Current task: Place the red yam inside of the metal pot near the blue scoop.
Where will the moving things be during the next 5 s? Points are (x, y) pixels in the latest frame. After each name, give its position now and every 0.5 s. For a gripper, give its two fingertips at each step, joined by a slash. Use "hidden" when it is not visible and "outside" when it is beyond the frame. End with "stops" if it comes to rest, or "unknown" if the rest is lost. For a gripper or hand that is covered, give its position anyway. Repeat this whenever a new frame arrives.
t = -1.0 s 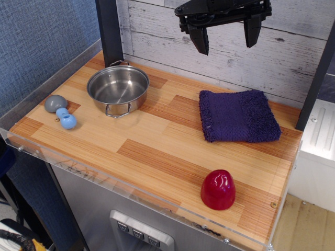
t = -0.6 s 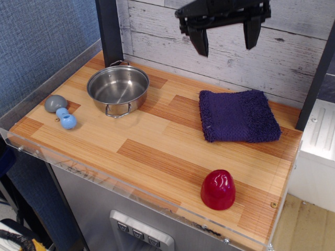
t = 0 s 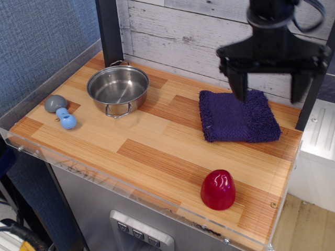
red toy yam: (218, 190) (218, 190) (218, 190) (220, 192) (222, 192) (222, 192) (219, 174) (207, 147) (164, 103) (135, 84) (114, 72)
black robot gripper: (242, 101)/(295, 103) (221, 152)/(274, 160) (208, 168)/(260, 176) (202, 188)/(251, 196) (200, 201)/(245, 209) (201, 205)/(242, 212) (198, 188)/(239, 193) (187, 162)/(229, 165) (146, 121)/(184, 118) (119, 102)/(154, 96) (99, 89)/(132, 83)

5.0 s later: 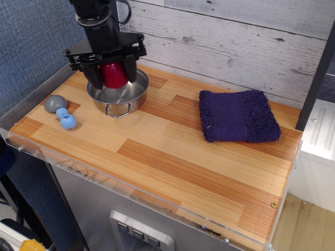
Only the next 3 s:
red toy yam: (114, 72) (107, 76) (108, 84) (112, 93) stops
metal pot: (118, 90) (118, 90) (117, 91) (113, 93) (111, 94) stops
black robot gripper: (99, 89)/(132, 83) (94, 93)/(125, 86) (96, 100)/(126, 93) (99, 107)/(129, 100) (97, 108)/(132, 100) (96, 96)/(132, 86) (99, 70)/(138, 59)

